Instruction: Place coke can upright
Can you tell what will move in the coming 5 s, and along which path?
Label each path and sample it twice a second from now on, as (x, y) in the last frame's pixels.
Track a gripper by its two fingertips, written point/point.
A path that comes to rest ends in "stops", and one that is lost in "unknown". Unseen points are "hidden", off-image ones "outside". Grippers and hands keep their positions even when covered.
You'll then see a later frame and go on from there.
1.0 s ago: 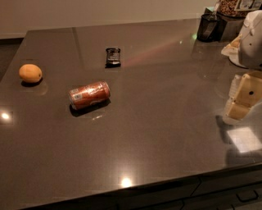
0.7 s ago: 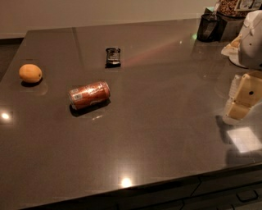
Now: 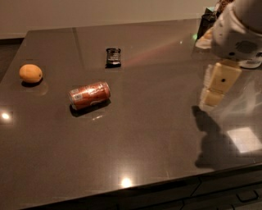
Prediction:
red coke can: (90, 95) (90, 95) (90, 95) (90, 95) (90, 95) (90, 95) (90, 95) (92, 88) (94, 80) (107, 68) (118, 61)
robot gripper: (206, 108)/(208, 82) (180, 100)/(179, 78) (157, 97)/(154, 77) (135, 97)/(130, 77) (123, 99)/(116, 79) (116, 102)/(108, 82) (108, 106)/(99, 85) (110, 96)/(102, 77) (111, 85)/(104, 69) (124, 71)/(112, 55) (133, 62)/(116, 43)

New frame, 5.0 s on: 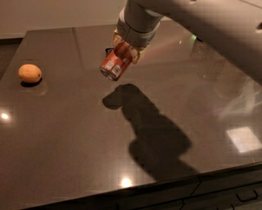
red coke can: (118, 61) (121, 58) (124, 56) (124, 58) (124, 62) (121, 67) (117, 71) (119, 73) (120, 75) (120, 76) (121, 78)
robot gripper: (133, 62)/(116, 43) (136, 57)/(117, 40) (139, 52)/(117, 36) (133, 50)/(120, 38) (112, 45)/(132, 46) (108, 53)/(123, 49) (105, 59)/(117, 52) (106, 65)/(125, 56) (106, 69)/(127, 59) (107, 71)/(128, 60) (107, 73)/(128, 62)

